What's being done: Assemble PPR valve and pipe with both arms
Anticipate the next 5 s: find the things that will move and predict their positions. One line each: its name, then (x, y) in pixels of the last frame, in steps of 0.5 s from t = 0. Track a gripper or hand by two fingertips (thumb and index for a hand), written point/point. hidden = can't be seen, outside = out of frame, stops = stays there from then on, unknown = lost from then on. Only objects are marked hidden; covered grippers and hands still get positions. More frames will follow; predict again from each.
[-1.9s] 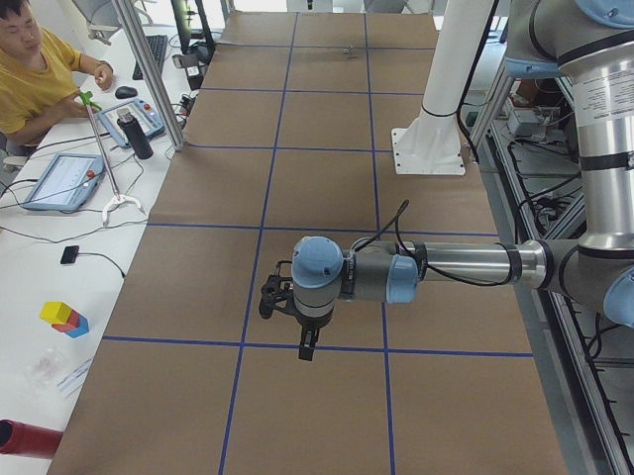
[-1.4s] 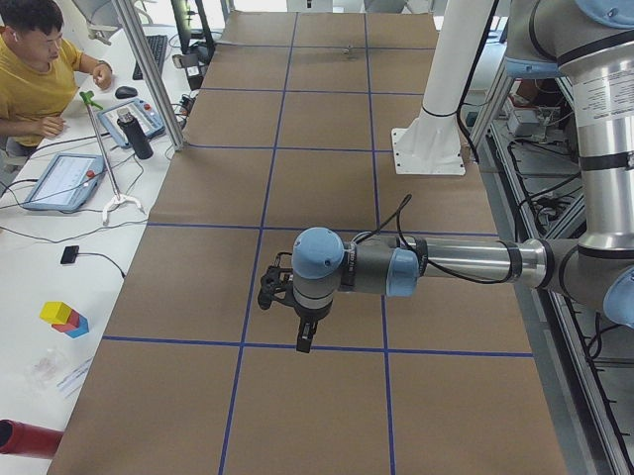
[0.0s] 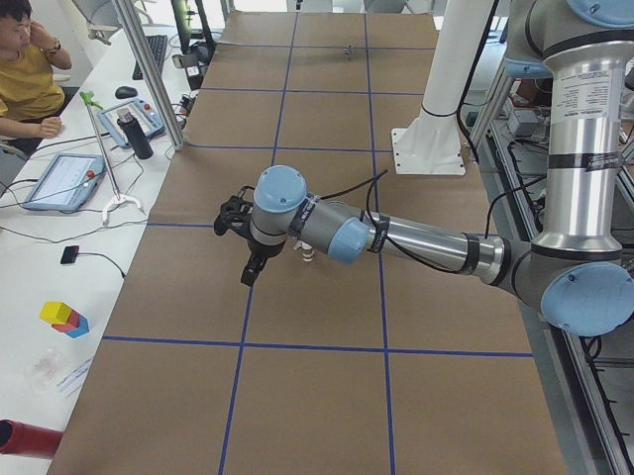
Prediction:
white PPR valve with brass body: (307, 248) (307, 248) (307, 248) (307, 248) (307, 248) (307, 248) (307, 248) (307, 245) (307, 238) (307, 231) (308, 203)
hand on the right: (31, 32)/(29, 23) (26, 33)/(23, 25) (22, 34)/(17, 27) (18, 34)/(12, 28) (13, 31)/(8, 25) (10, 30)/(5, 23) (11, 31)/(6, 26) (17, 34)/(14, 31) (29, 39)/(29, 41) (41, 44)/(45, 51) (32, 38)/(32, 43)
robot's left gripper: (251, 271)/(269, 242) (269, 251)/(286, 226) (283, 253)/(295, 230) (295, 250)/(306, 228) (302, 253)/(313, 232) (303, 255)/(314, 235) (304, 255)/(314, 237) (304, 256)/(313, 239) (305, 251)/(311, 240) (306, 233)/(312, 223) (298, 209)/(302, 198)

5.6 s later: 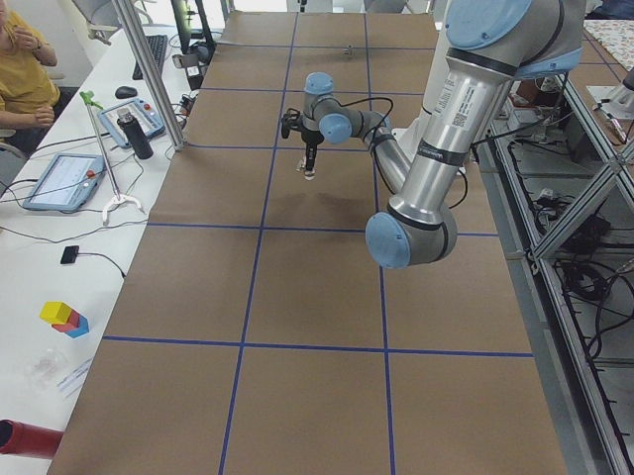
white PPR valve with brass body: (308, 168) (312, 155) (316, 142) (318, 140) (320, 141) (320, 142) hidden hidden (320, 142) stops
hand on the left: (48, 108)/(52, 116) (35, 74)/(42, 82) (22, 40)/(32, 48) (17, 33)/(26, 40) (14, 32)/(22, 38) (20, 34)/(31, 41) (20, 34)/(31, 41) (18, 33)/(28, 40) (20, 34)/(30, 41) (18, 32)/(25, 35) (6, 22)/(3, 13)
hand on the right: (20, 31)/(14, 33) (16, 31)/(9, 31) (13, 32)/(5, 30) (11, 32)/(4, 28) (10, 32)/(3, 26) (13, 33)/(6, 31) (13, 33)/(6, 31) (12, 32)/(5, 30) (13, 33)/(6, 32) (20, 37)/(14, 37) (36, 50)/(32, 55)
robot's left gripper: (311, 166)/(312, 157) (314, 141)/(313, 133) (317, 141)/(316, 134) (322, 143)/(321, 135) (324, 141)/(322, 127) (327, 134)/(328, 118) (300, 162)/(310, 146) (243, 233)/(268, 214) (244, 313)/(270, 286) (248, 325)/(275, 297) (247, 327)/(274, 299)
robot's right gripper: (304, 20)/(302, 12) (304, 20)/(302, 12) (304, 20)/(302, 12) (304, 21)/(302, 12) (304, 21)/(302, 13) (306, 23)/(304, 16) (315, 33)/(314, 27) (328, 36)/(327, 30) (338, 42)/(336, 34) (342, 51)/(341, 43) (347, 59)/(344, 50)

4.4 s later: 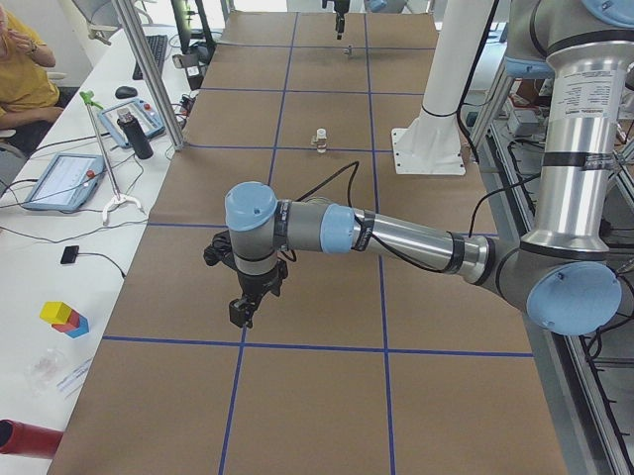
small metal pipe fitting: (348, 50) (348, 50) (348, 50) (349, 50) (348, 51) (347, 52) (336, 54) (326, 57) (316, 60) (315, 78) (314, 96)
hand on the left: (22, 35)/(32, 42) (7, 23)/(5, 15) outside outside outside (15, 33)/(24, 39) stops
hand on the right: (16, 34)/(9, 33) (34, 48)/(30, 53) (36, 50)/(32, 56) (37, 51)/(33, 57) (22, 42)/(16, 45) (8, 33)/(0, 33) stops
robot's left gripper: (249, 325)/(275, 297) (247, 326)/(273, 299) (248, 327)/(275, 300) (248, 328)/(275, 300) (246, 328)/(273, 300) (246, 327)/(273, 300) (246, 327)/(273, 299) (251, 328)/(272, 297) (287, 331)/(297, 296) (296, 342)/(306, 306) (293, 346)/(303, 311)
robot's right gripper: (341, 48)/(339, 40) (346, 57)/(344, 49) (350, 60)/(346, 51) (352, 59)/(349, 52) (351, 60)/(349, 55) (350, 60)/(349, 57) (349, 61)/(347, 58) (335, 65)/(334, 63) (316, 65)/(315, 62) (304, 69)/(304, 66) (307, 95)/(308, 91)

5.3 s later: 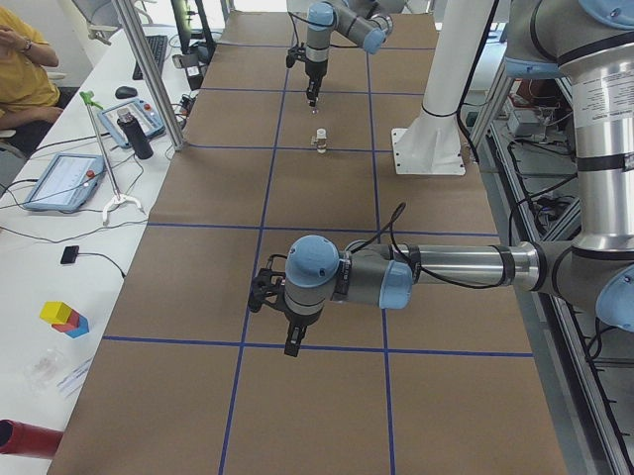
small metal pipe fitting: (313, 108) (318, 117) (322, 126) stops
robot's left gripper: (293, 347)/(304, 312) (297, 351)/(308, 315) (300, 352)/(310, 316) stops
robot's right gripper: (313, 110)/(315, 106) (324, 125)/(326, 121) (324, 130)/(325, 125) (322, 129)/(324, 125) (322, 129)/(323, 125) (321, 130)/(323, 125) (320, 131)/(322, 127) (320, 133)/(321, 129) (319, 134)/(321, 128) (317, 134)/(321, 120) (297, 111)/(301, 98)

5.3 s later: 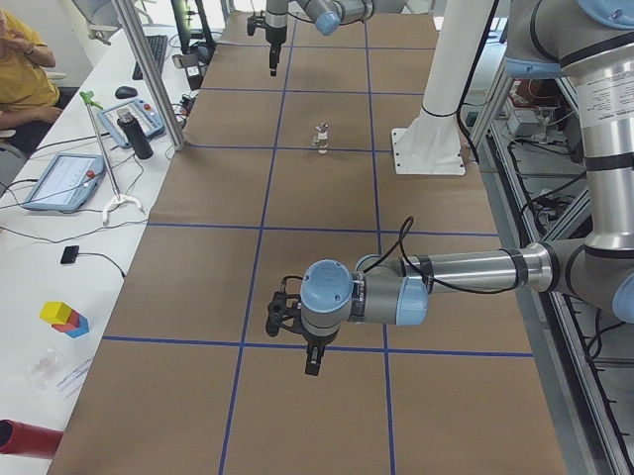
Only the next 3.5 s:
robot's left gripper: (312, 365)/(319, 327) (316, 365)/(320, 327) (314, 355)/(317, 318) (311, 353)/(315, 315) stops
robot's right gripper: (277, 84)/(280, 72) (272, 48)/(271, 37) (286, 33)/(284, 23) (306, 26)/(305, 17) (314, 17)/(314, 8) stops

